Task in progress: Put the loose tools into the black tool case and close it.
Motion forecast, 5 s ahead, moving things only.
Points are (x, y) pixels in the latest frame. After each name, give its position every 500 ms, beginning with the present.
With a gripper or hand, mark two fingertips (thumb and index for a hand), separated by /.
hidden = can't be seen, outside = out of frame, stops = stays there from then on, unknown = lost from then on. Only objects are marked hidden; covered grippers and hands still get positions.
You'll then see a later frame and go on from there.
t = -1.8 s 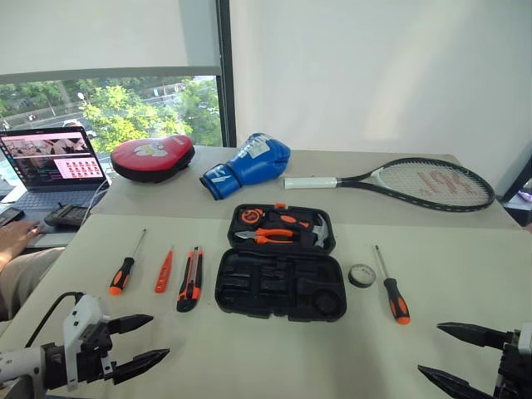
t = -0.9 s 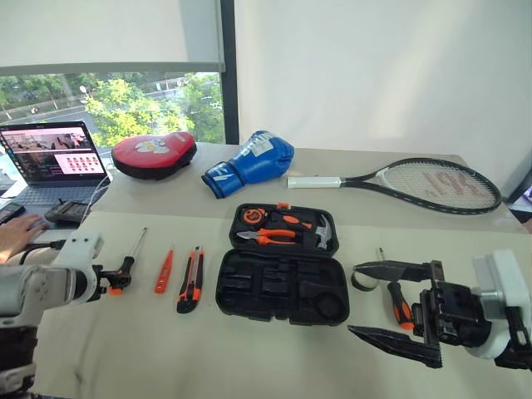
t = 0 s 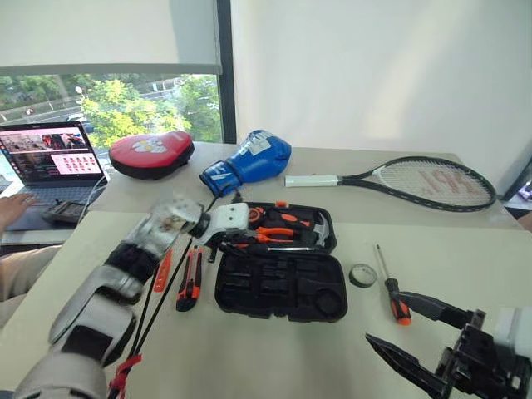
black and orange screwdriver: (271, 249) (262, 262) (265, 259) (268, 256) (268, 255) (269, 254) (269, 254) (269, 255) (269, 256) (267, 256) (262, 254)
black and orange screwdriver: (393, 288) (394, 288) (396, 288) (399, 289) (399, 290) (399, 290) (399, 291) (397, 292) (397, 292) (397, 290) (376, 259)
left gripper: (247, 247)/(245, 255) (248, 258)/(244, 264) (252, 255)/(249, 263) (257, 253)/(254, 261) (262, 251)/(259, 260) (268, 249)/(265, 258) (274, 248)/(271, 257) (270, 247)/(266, 257) (267, 248)/(268, 270) (262, 250)/(273, 287) (249, 250)/(257, 285)
right gripper: (390, 293)/(365, 335) (408, 299)/(374, 341) (403, 292)/(373, 335) (398, 285)/(372, 329) (397, 275)/(371, 316) (395, 270)/(369, 307) (394, 264)/(367, 298) (406, 263)/(375, 289) (414, 272)/(383, 286) (413, 286)/(391, 289) (385, 254)/(375, 260)
human hand: (33, 202)/(34, 195) (27, 199)/(32, 195) (22, 192)/(27, 187) (17, 184)/(22, 180) outside outside outside outside outside outside outside

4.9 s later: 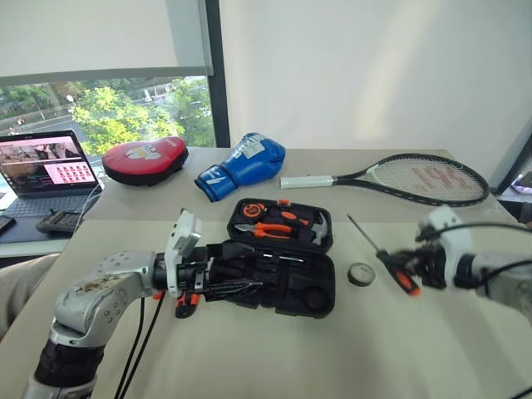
black and orange screwdriver: (387, 259) (334, 260) (292, 263) (290, 269) (287, 271) (283, 273) (282, 273) (285, 272) (290, 272) stops
orange voltage tester pen: (162, 277) (160, 277) (158, 277) (156, 278) (155, 279) (153, 279) (153, 278) (156, 276) (192, 254) (245, 239) (253, 267)
black tool case: (275, 260) (275, 259) (274, 259) (273, 260) (269, 262) (266, 264) (266, 265) (269, 264) (275, 264) stops
left gripper: (254, 249)/(263, 283) (226, 255)/(233, 290) (202, 260)/(208, 296) (201, 260)/(207, 297) (200, 260)/(207, 295) (198, 260)/(207, 293) (187, 265)/(199, 289) (161, 280)/(178, 282) (185, 259)/(193, 262) (227, 239)/(230, 248) (238, 260)/(237, 269)
right gripper: (396, 254)/(386, 259) (338, 255)/(331, 262) (292, 258)/(287, 265) (292, 263)/(287, 271) (287, 266)/(283, 273) (282, 268)/(279, 275) (288, 264)/(284, 279) (312, 250)/(301, 286) (323, 255)/(308, 298) (337, 267)/(321, 309) (353, 280)/(334, 322)

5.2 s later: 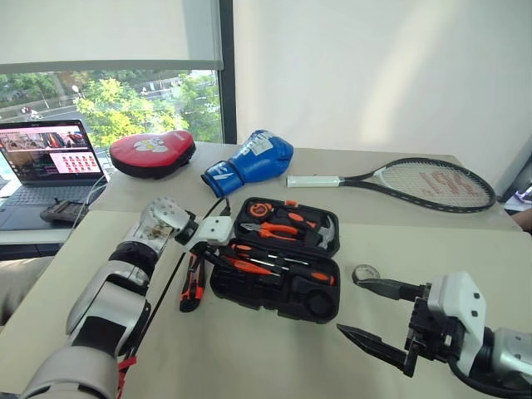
left gripper: (237, 260)/(236, 269) (236, 259)/(235, 268) (240, 259)/(239, 269) (244, 260)/(243, 269) (249, 256)/(246, 266) (254, 252)/(250, 260) (259, 256)/(254, 261) (261, 259)/(256, 265) (251, 258)/(247, 263) stops

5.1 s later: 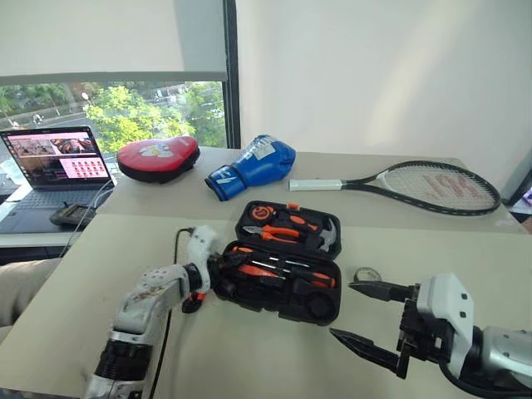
orange and black utility knife: (196, 281) (197, 280) (209, 278) (241, 273) (257, 280) (255, 290) (258, 293) (260, 293) (258, 293) (260, 293) (256, 296)
left gripper: (251, 255)/(247, 262) (207, 278)/(219, 277) (203, 285)/(218, 284) (230, 277)/(238, 284) (243, 280)/(245, 291) (239, 286)/(237, 298) (238, 280)/(232, 303) (263, 266)/(261, 272) (261, 282)/(258, 288) (268, 286)/(264, 292) (273, 283)/(270, 289)
right gripper: (347, 285)/(328, 328) (341, 279)/(327, 324) (341, 277)/(330, 324) (349, 279)/(335, 327) (363, 287)/(348, 334) (380, 295)/(361, 342) (379, 293)/(360, 342) (381, 289)/(361, 337) (381, 291)/(362, 338) (380, 295)/(361, 342) (372, 303)/(355, 352)

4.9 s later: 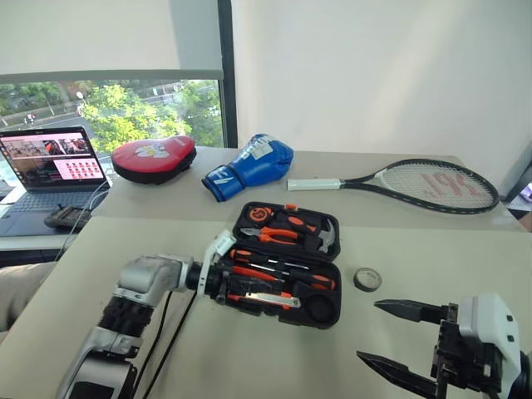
roll of black tape: (367, 279) (370, 280) (367, 281) (364, 281) (366, 279) (363, 278) (341, 278) (315, 304) (316, 309) stops
left gripper: (274, 285)/(271, 291) (269, 277)/(265, 282) (266, 278)/(262, 283) (259, 281)/(256, 287) (249, 259)/(253, 286) (257, 259)/(263, 303) (243, 261)/(248, 303) (205, 277)/(208, 318) (202, 243)/(220, 268) (228, 226)/(233, 236) (238, 219)/(239, 224)
right gripper: (373, 303)/(356, 352) (369, 303)/(352, 352) (367, 296)/(349, 341) (367, 282)/(345, 318) (381, 272)/(356, 298) (366, 273)/(354, 285) (339, 280)/(334, 289) (317, 305)/(309, 316) (299, 277)/(289, 294) (329, 248)/(326, 255) (328, 237)/(328, 242)

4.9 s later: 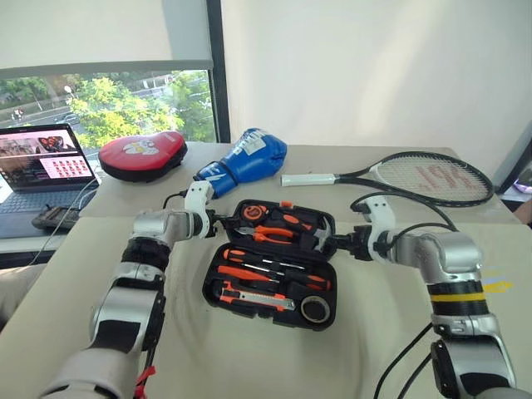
orange voltage tester pen: (246, 273) (247, 275) (258, 277) hidden hidden hidden hidden hidden hidden hidden hidden
orange and black utility knife: (250, 296) (252, 298) (268, 299) hidden hidden hidden hidden hidden hidden hidden hidden
roll of black tape: (315, 309) (317, 308) (333, 302) hidden hidden hidden hidden hidden hidden hidden hidden
black tool case: (274, 265) (275, 266) (287, 251) (279, 292) (274, 304) (270, 280) (268, 252) stops
left gripper: (238, 219)/(239, 224) (238, 219)/(239, 224) (232, 214)/(231, 219) (196, 249)/(202, 264) (192, 262)/(197, 273) (209, 263)/(209, 266) (234, 258)/(237, 275) (256, 250)/(264, 285) (255, 256)/(264, 289) stops
right gripper: (327, 238)/(327, 243) (332, 234)/(332, 239) (344, 222)/(343, 227) (385, 297)/(374, 315) (356, 332)/(347, 347) (315, 302)/(312, 309) (321, 256)/(310, 268) (315, 265)/(293, 283) (306, 267)/(286, 280) (304, 270)/(290, 279) (304, 269)/(291, 279)

